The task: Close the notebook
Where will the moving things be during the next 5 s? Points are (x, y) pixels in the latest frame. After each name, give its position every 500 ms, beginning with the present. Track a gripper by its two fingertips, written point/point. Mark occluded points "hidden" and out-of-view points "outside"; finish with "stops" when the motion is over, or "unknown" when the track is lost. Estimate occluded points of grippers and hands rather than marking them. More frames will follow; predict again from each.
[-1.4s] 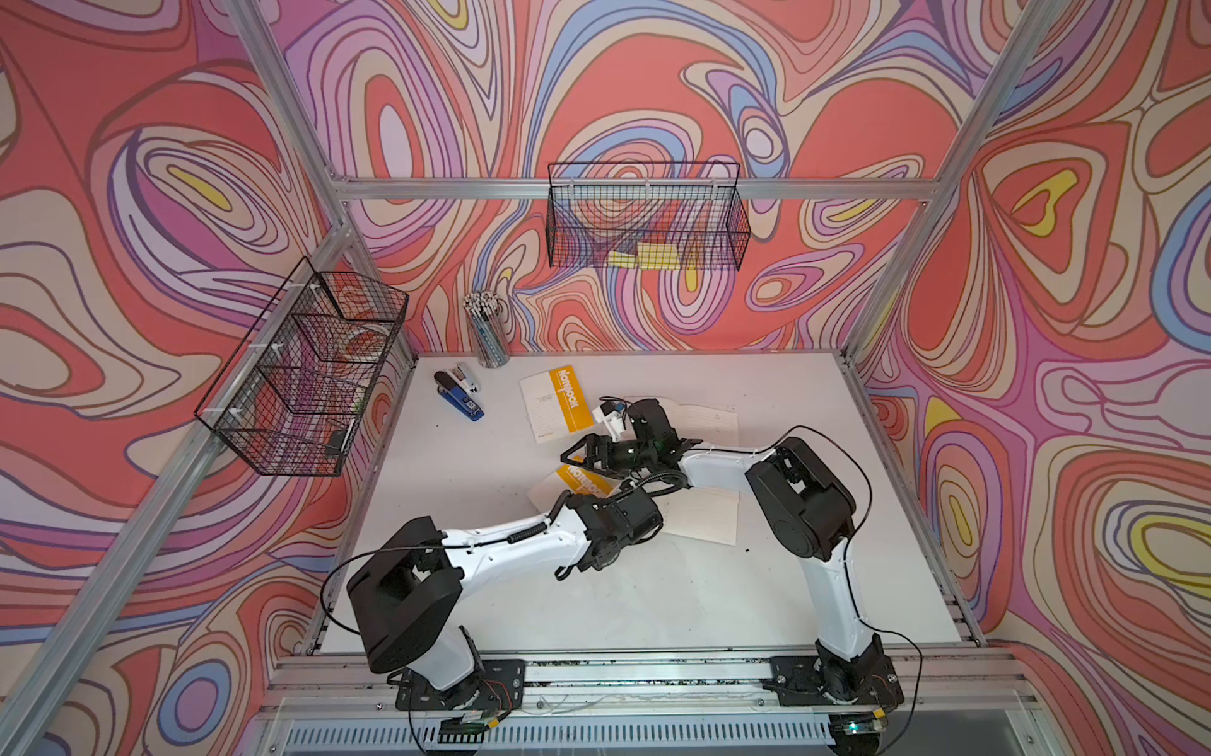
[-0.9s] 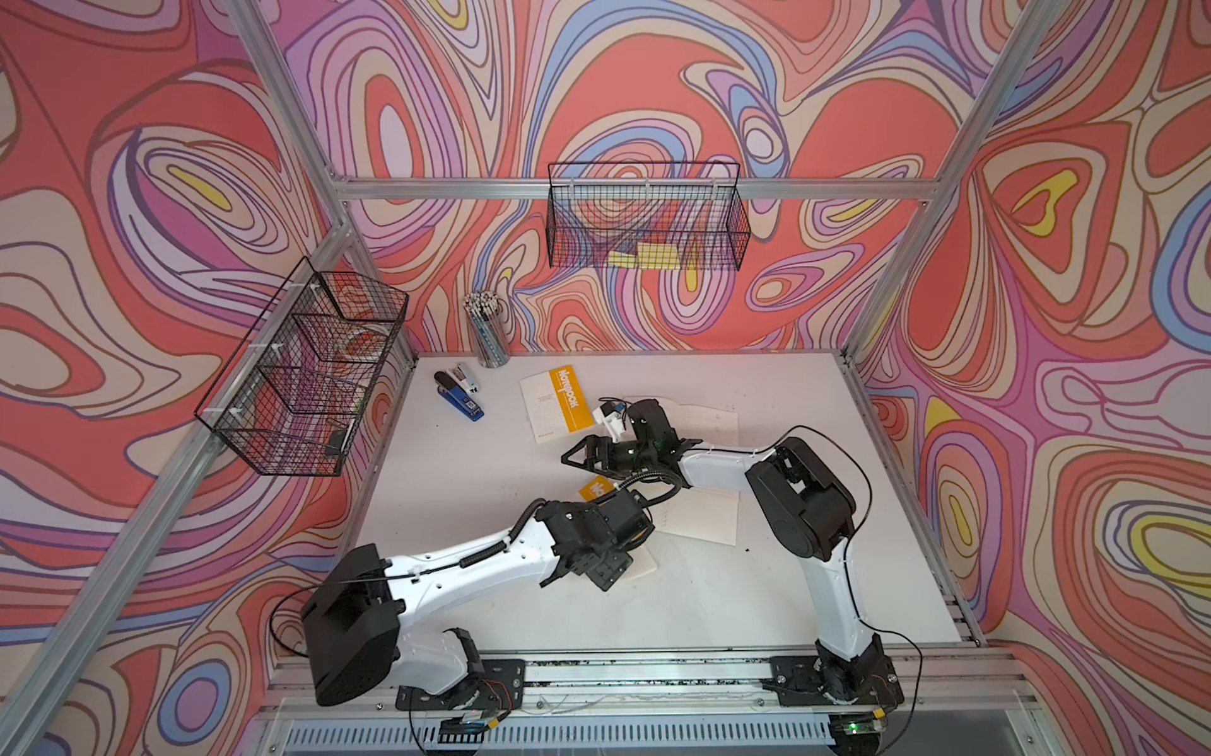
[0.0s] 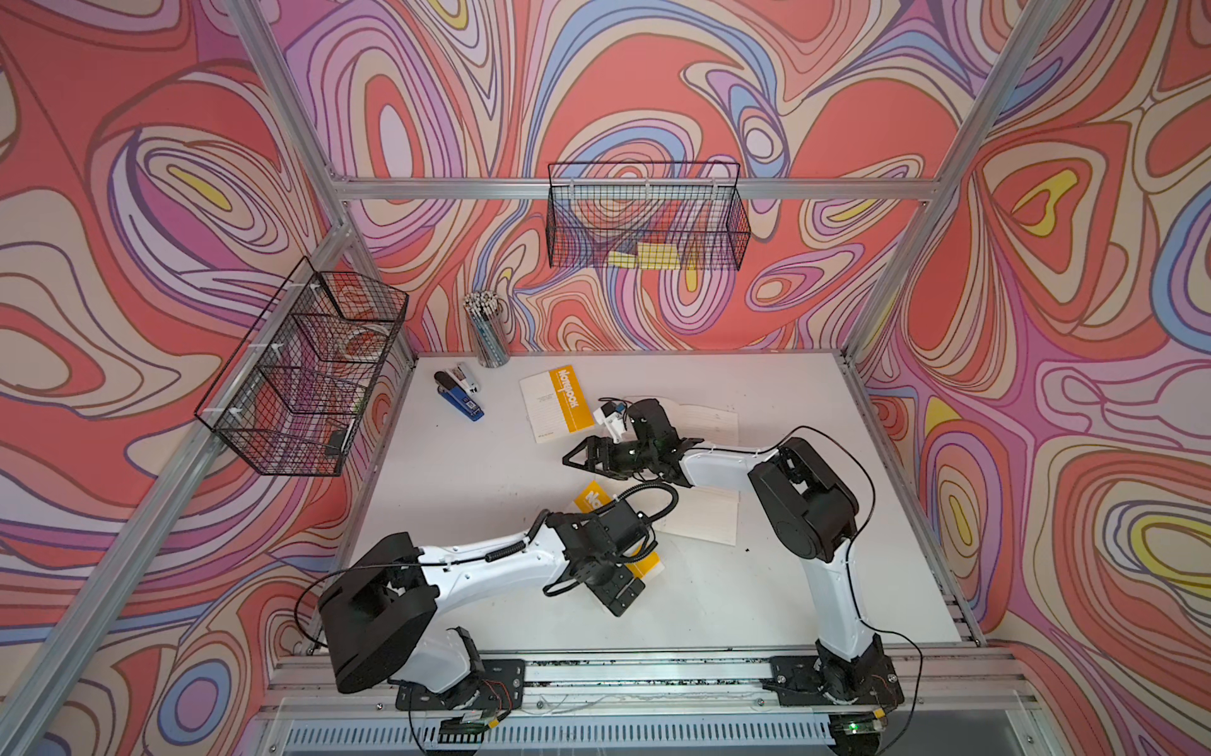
robot's left gripper: (594, 560)/(630, 597) (604, 566)/(640, 600) (591, 561)/(632, 589) (589, 573)/(629, 599) (580, 566)/(622, 590) (586, 567)/(628, 587) (570, 589)/(600, 588) (559, 581)/(588, 571) (573, 570)/(596, 558) (575, 569)/(589, 559) (580, 565)/(581, 564)
robot's right gripper: (563, 460)/(587, 468) (567, 453)/(591, 459) (577, 472)/(600, 481) (581, 458)/(602, 466) (580, 492)/(602, 503) (583, 509)/(609, 520) stops

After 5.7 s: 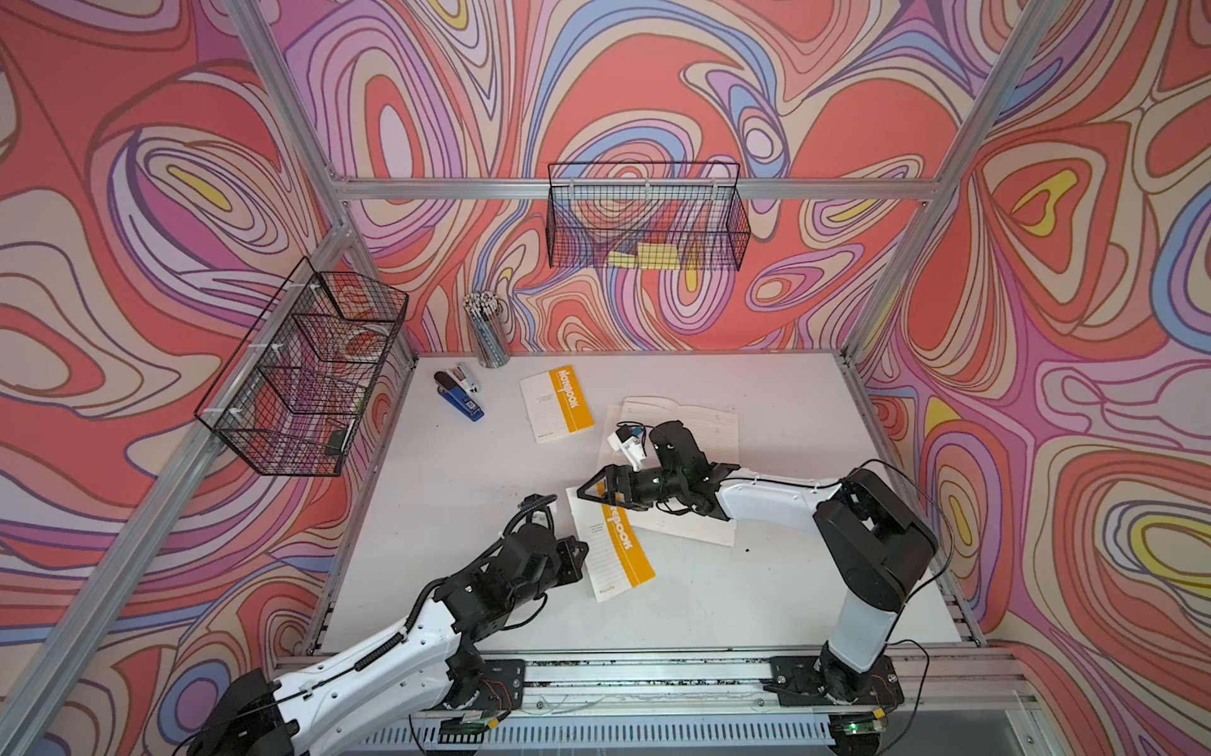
white notebook with orange stripe: (611, 539) (596, 460) (580, 382) (572, 372) (564, 384) (560, 395) stops
robot's left gripper: (585, 546)/(586, 546) (555, 472)/(556, 471) (557, 375)/(558, 375) (560, 369)/(560, 368) (543, 383)/(544, 382) (540, 394)/(541, 393) (534, 409)/(535, 408) (523, 415)/(535, 408) (517, 420)/(532, 413) (536, 389)/(548, 378) (588, 426)/(597, 418)
robot's right gripper: (578, 493)/(602, 498) (606, 447)/(630, 453) (619, 448)/(644, 455) (629, 457)/(655, 463) (629, 458)/(655, 464) (630, 457)/(655, 464) (630, 457)/(656, 465) (630, 457)/(656, 465) (629, 456)/(655, 464) (628, 459)/(652, 467) (634, 449)/(656, 457)

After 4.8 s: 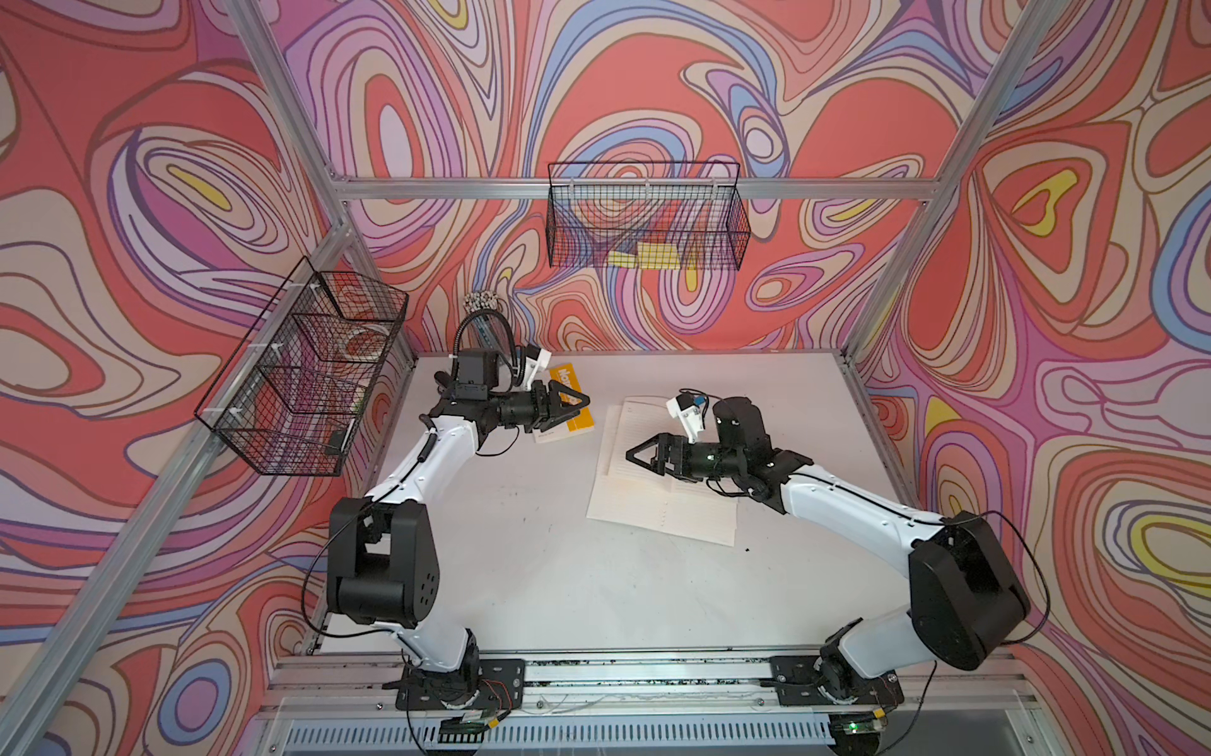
white notebook with orange stripe: (672, 446) (672, 446) (672, 446) (672, 446) (672, 446) (672, 446) (672, 446) (673, 448) (654, 450) (636, 463) (632, 471)
robot's left gripper: (579, 412)/(589, 402) (602, 463)/(609, 458) (605, 479)/(612, 475) (602, 490)/(611, 483) (607, 486)/(615, 479) (609, 479)/(617, 472) (616, 471)/(618, 469) (623, 463)/(624, 462) (612, 444)/(612, 444) (588, 482)/(589, 482) (573, 496)/(574, 496)
robot's right gripper: (628, 454)/(651, 462) (654, 449)/(676, 461) (676, 453)/(698, 468) (687, 453)/(711, 469) (686, 461)/(711, 477) (686, 467)/(711, 484) (686, 468)/(711, 486) (687, 466)/(712, 484) (688, 455)/(712, 471) (672, 451)/(695, 467) (640, 465)/(662, 479)

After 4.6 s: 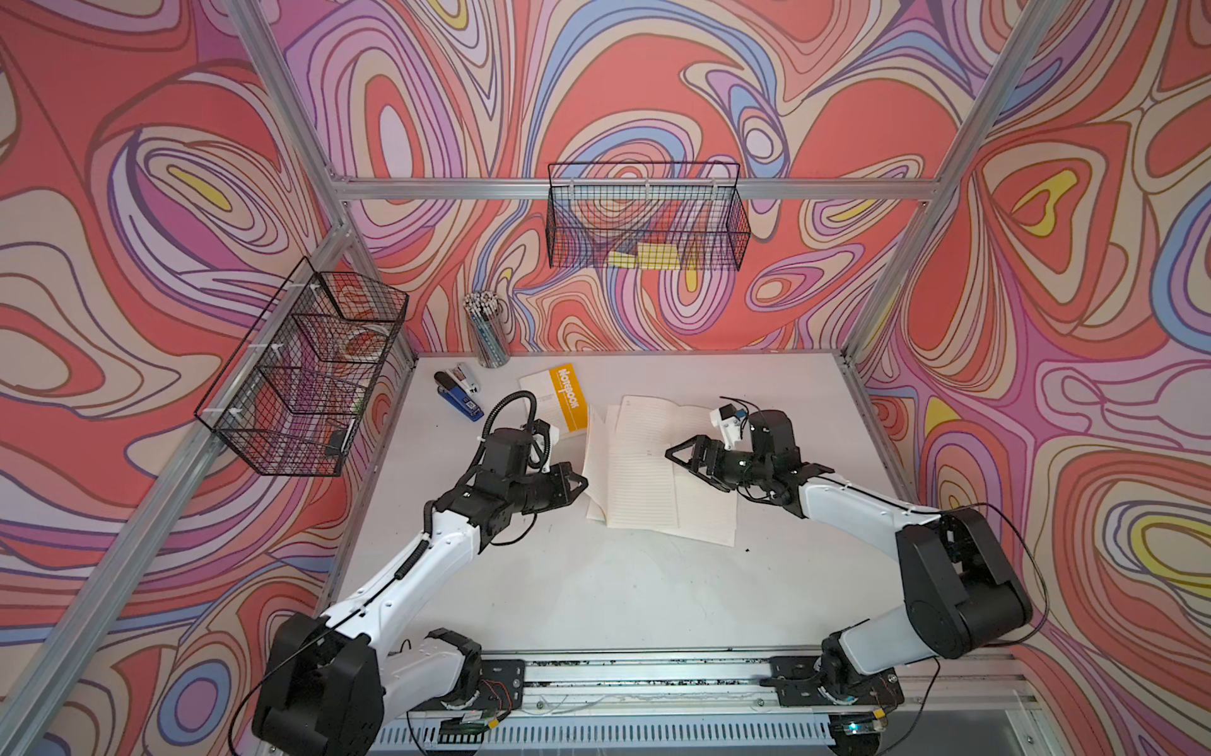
white notebook with orange stripe: (634, 465) (631, 472) (629, 479) (626, 486) (622, 489) (619, 490) (616, 491) (612, 488) stops
robot's left gripper: (586, 483)/(586, 483) (573, 498)/(573, 498) (579, 503)/(580, 503) (590, 500)/(593, 499) (597, 503)/(611, 498) (621, 503)/(636, 501) (620, 514)/(635, 514) stops
robot's right gripper: (666, 453)/(688, 469) (639, 465)/(661, 479) (628, 474)/(650, 488) (627, 478)/(650, 493) (627, 480)/(650, 494) (627, 480)/(650, 494) (628, 482)/(652, 496) (629, 473)/(653, 487) (621, 443)/(643, 456) (598, 448)/(619, 462) (598, 464)/(619, 479)

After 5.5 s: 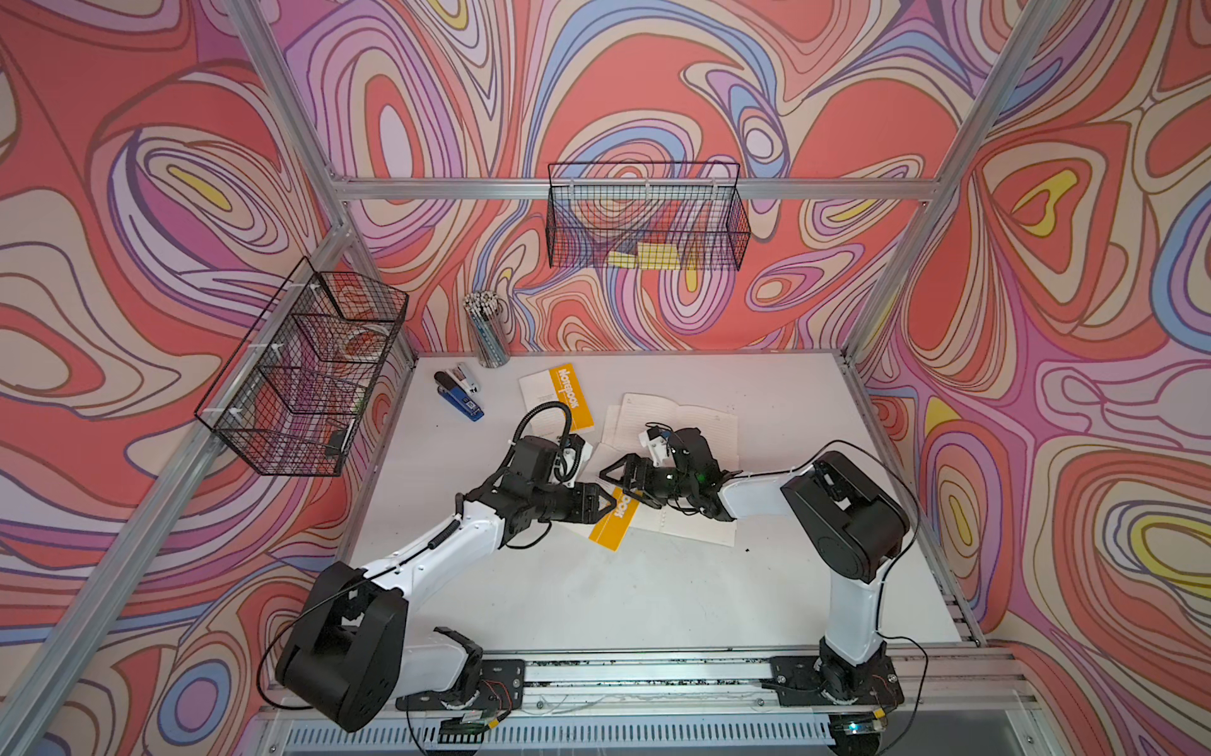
white notebook with orange stripe: (602, 497) (602, 497) (602, 497) (602, 497) (602, 497) (606, 499) (609, 496) (604, 459) (598, 422) (585, 395) (564, 378)
robot's left gripper: (596, 503)/(615, 504) (575, 502)/(589, 498) (570, 489)/(583, 484) (572, 481)/(585, 476) (576, 488)/(586, 483) (581, 495)/(582, 494) (582, 488)/(582, 487) (581, 467)/(582, 466) (579, 420)/(580, 419) (556, 381)/(556, 380) (537, 377)/(538, 376)
robot's right gripper: (601, 475)/(623, 490) (601, 475)/(623, 491) (601, 476)/(622, 491) (601, 476)/(622, 491) (601, 476)/(622, 492) (600, 477)/(621, 492) (600, 478)/(621, 493) (602, 465)/(623, 478) (627, 457)/(648, 470) (635, 467)/(656, 481) (635, 469)/(658, 483)

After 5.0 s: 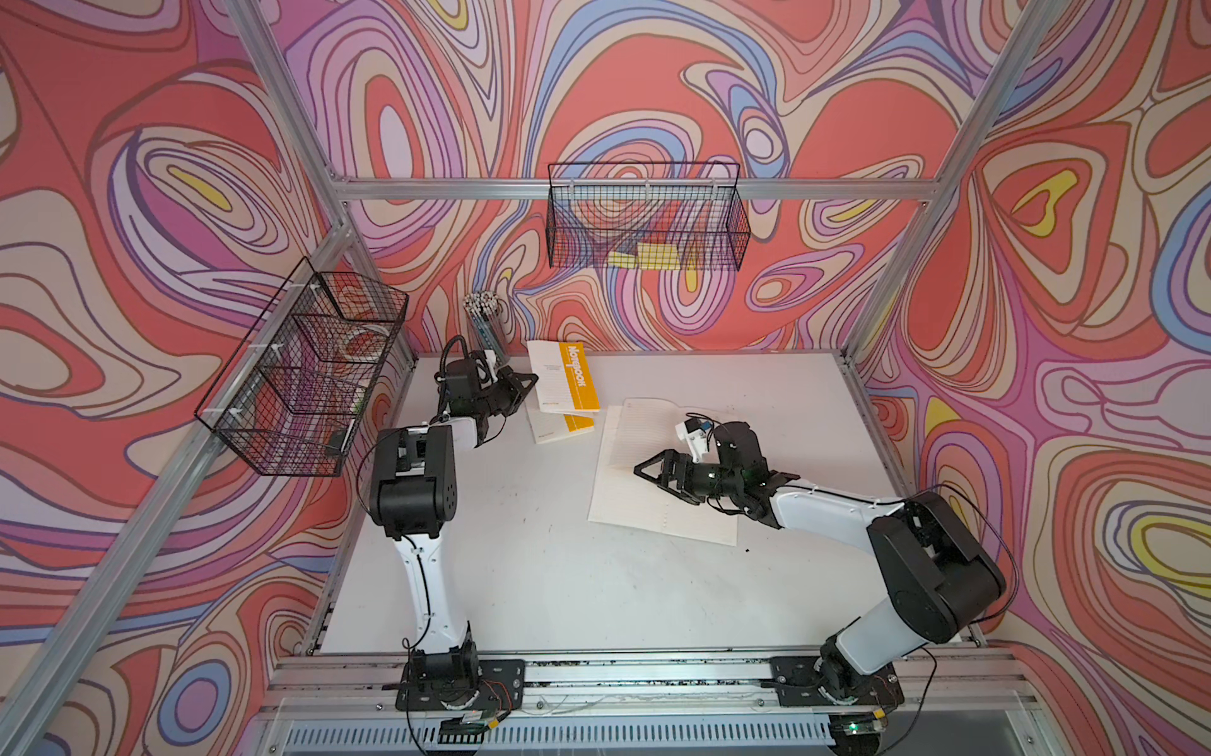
white notebook with orange stripe: (564, 378) (563, 383) (562, 397) (559, 405) stops
robot's left gripper: (537, 377)/(538, 376) (538, 379)/(538, 379) (536, 396)/(536, 396) (534, 406)/(534, 405) (532, 410)/(532, 409) (526, 417)/(532, 411) (523, 418)/(530, 412) (528, 418)/(534, 411) (516, 415)/(524, 409) (519, 432)/(533, 422) (597, 467)/(607, 458)
robot's right gripper: (635, 469)/(658, 483) (635, 468)/(657, 482) (634, 468)/(656, 482) (634, 469)/(657, 483) (634, 469)/(657, 483) (635, 470)/(658, 484) (635, 470)/(658, 485) (636, 470)/(658, 485) (636, 469)/(657, 483) (629, 455)/(651, 467) (677, 430)/(699, 446)

